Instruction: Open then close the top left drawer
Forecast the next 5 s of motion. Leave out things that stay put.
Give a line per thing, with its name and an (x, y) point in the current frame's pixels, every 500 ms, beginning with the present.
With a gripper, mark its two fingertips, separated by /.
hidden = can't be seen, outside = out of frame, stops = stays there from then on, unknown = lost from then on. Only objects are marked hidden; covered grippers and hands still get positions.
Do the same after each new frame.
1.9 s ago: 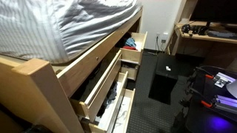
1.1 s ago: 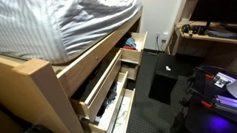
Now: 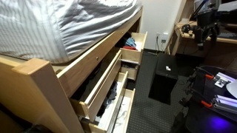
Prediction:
gripper: (212, 45)/(202, 50) (189, 57)/(175, 59) (187, 61)/(172, 63) (171, 72)/(157, 68) (168, 77)/(155, 71) (158, 69)/(148, 62) (155, 71)/(145, 64) (143, 78)/(132, 72) (138, 83)/(127, 77) (128, 75)/(117, 68) (118, 72)/(108, 65)

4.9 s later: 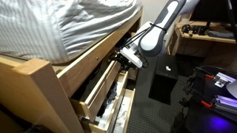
light wooden drawer with dark clothes: (94, 85) (94, 85) (94, 85) (94, 85) (94, 85) (95, 85) (97, 86) (101, 88) (107, 91) (109, 92) (109, 92)
gripper: (118, 71)/(108, 64) (116, 70)/(106, 63) (113, 69)/(104, 61) (115, 74)/(106, 68) (115, 76)/(106, 69) (115, 77)/(105, 71) (121, 73)/(112, 69) (133, 66)/(123, 65) (139, 65)/(128, 66) (135, 57)/(124, 57) (151, 37)/(138, 42)

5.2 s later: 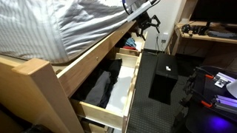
gripper: (158, 33)/(145, 40) (160, 34)/(147, 41) (156, 34)/(142, 37) (161, 37)/(147, 38) (171, 49)/(157, 53) (172, 51)/(159, 56) (177, 67)/(164, 72) (169, 71)/(157, 73) (161, 73)/(149, 73) (156, 75)/(144, 74) (155, 77)/(143, 76)

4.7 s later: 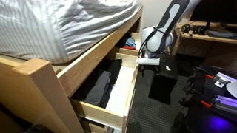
light wooden drawer with dark clothes: (109, 92) (107, 91) (105, 90) (105, 90) (103, 89) (102, 89) (101, 88) (100, 88) (100, 88) (98, 87) (96, 86)
gripper: (155, 77)/(143, 76) (152, 75)/(141, 72) (148, 72)/(137, 68) (144, 75)/(133, 71) (140, 77)/(129, 73) (136, 76)/(127, 71) (136, 76)/(126, 71) (133, 77)/(123, 71) (132, 77)/(122, 72) (128, 78)/(119, 72) (126, 76)/(117, 70)

